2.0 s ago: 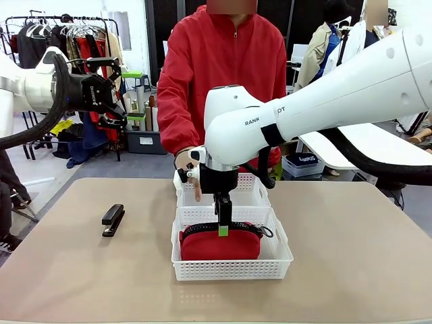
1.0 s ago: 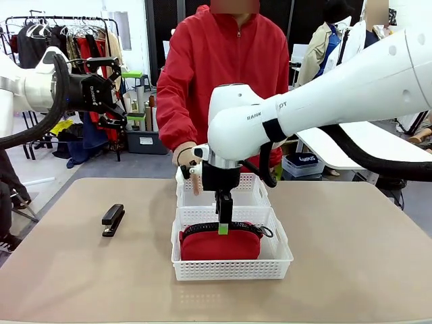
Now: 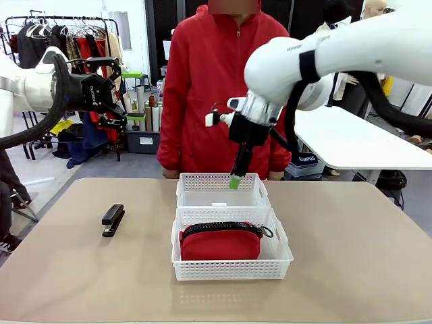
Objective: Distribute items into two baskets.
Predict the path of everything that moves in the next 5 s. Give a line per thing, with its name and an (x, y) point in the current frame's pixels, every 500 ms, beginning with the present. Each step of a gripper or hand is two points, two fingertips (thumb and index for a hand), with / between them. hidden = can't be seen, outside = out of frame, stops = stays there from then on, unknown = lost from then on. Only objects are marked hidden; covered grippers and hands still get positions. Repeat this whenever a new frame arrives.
robot's right gripper: (234, 177)/(231, 188) (261, 149)/(254, 149) (286, 145)/(275, 135) (280, 146)/(269, 138) (298, 124)/(286, 99) (317, 105)/(313, 73) (318, 115)/(319, 82) (318, 106)/(322, 72) stops

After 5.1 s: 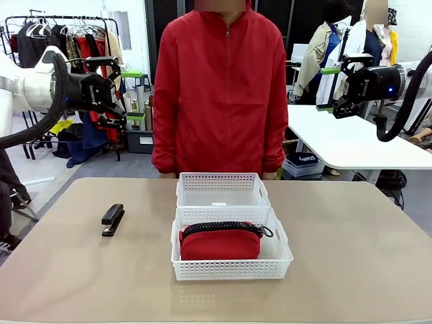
hand on the left: (174, 183)/(169, 189) (175, 173)/(173, 176) (147, 170)/(125, 189) (150, 172)/(126, 192) (151, 170)/(128, 190) (154, 171)/(130, 191) (154, 172)/(131, 192) (155, 173)/(132, 193) (156, 174)/(133, 195) (158, 175)/(135, 197) (159, 176)/(137, 197)
robot's left gripper: (141, 77)/(144, 114) (141, 77)/(144, 114) (141, 77)/(144, 114) (141, 77)/(144, 114) (141, 78)/(144, 115) (142, 100)/(128, 132) (119, 136)/(87, 154) (111, 166)/(78, 170) (110, 170)/(78, 172) (107, 173)/(75, 173) (105, 198)/(75, 195)

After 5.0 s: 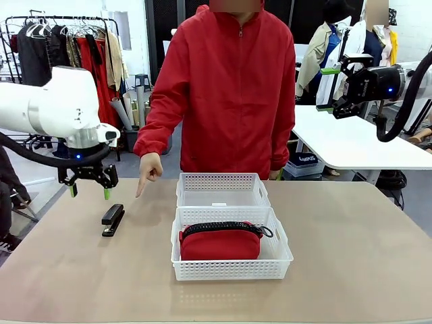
black stapler: (113, 219) (113, 219) (113, 219) (113, 219) (113, 219) (112, 213) (113, 189) (118, 150) (119, 116) stops
hand on the left: (159, 176)/(137, 197) (159, 175)/(138, 195) (162, 174)/(141, 195) (164, 173)/(144, 194) (166, 173)/(146, 194) (166, 173)/(145, 193) (168, 163)/(159, 171) (177, 171)/(173, 175) (179, 180)/(175, 185) (178, 180)/(174, 185) (182, 168)/(179, 171)
robot's left gripper: (105, 198)/(75, 195) (115, 206)/(87, 205) (122, 213)/(95, 212) (123, 219)/(101, 218) (117, 221)/(108, 220) (117, 216)/(107, 215) (115, 193)/(105, 193) (126, 147)/(115, 148) (128, 117)/(115, 118) stops

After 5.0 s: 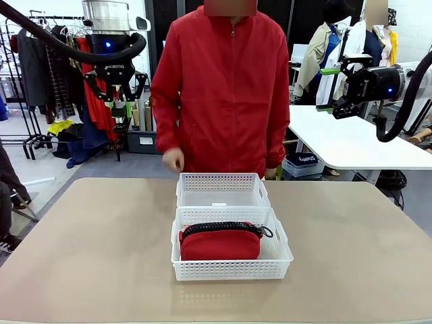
black stapler: (120, 115) (120, 115) (120, 115) (125, 115) (142, 113) (167, 109) (170, 109) (170, 109) (194, 118) (221, 143) (232, 167)
hand on the left: (182, 168)/(179, 171) (197, 159)/(196, 175) (199, 157)/(197, 179) (198, 155)/(197, 177) (200, 154)/(199, 175) stops
robot's left gripper: (129, 116)/(116, 116) (129, 116)/(116, 116) (129, 116)/(116, 116) (131, 117)/(118, 117) (142, 116)/(133, 114) (168, 112)/(162, 108) (172, 112)/(166, 108) (172, 113)/(166, 109) (197, 118)/(192, 114) (222, 144)/(218, 139) (229, 173)/(228, 167)

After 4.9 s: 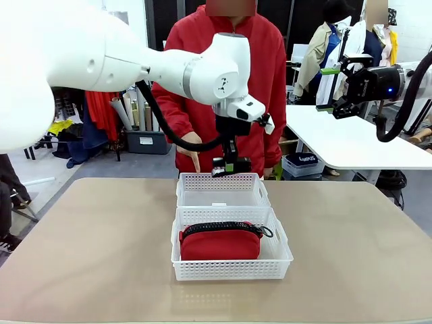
black stapler: (232, 166) (232, 170) (230, 174) (226, 182) (223, 192) (220, 200) (218, 204) stops
hand on the left: (200, 152)/(198, 172) (200, 152)/(198, 173) (200, 153)/(198, 174) (201, 154)/(199, 175) (202, 155)/(200, 175) (203, 156)/(200, 177) (202, 156)/(200, 178) (201, 155)/(199, 176) (196, 150)/(196, 169) (183, 150)/(186, 158) (177, 180)/(174, 185)
robot's left gripper: (229, 169)/(228, 163) (228, 175)/(227, 170) (227, 176)/(226, 171) (224, 186)/(224, 180) (220, 196)/(221, 191) (217, 205)/(218, 200) (215, 209)/(216, 204) (214, 211)/(214, 200) (213, 208)/(213, 193) (210, 195)/(208, 181) (210, 182)/(207, 168)

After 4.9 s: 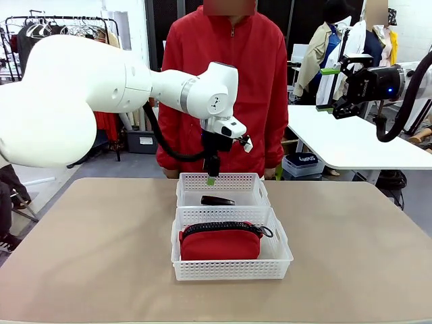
robot's left gripper: (210, 183)/(207, 169) (210, 186)/(207, 172) (205, 179)/(202, 165) (199, 154)/(187, 144) (190, 126)/(165, 126) (191, 129)/(166, 130) (190, 126)/(164, 130) (175, 97)/(149, 119) (150, 61)/(132, 93) (136, 80)/(123, 111) (114, 76)/(111, 111)

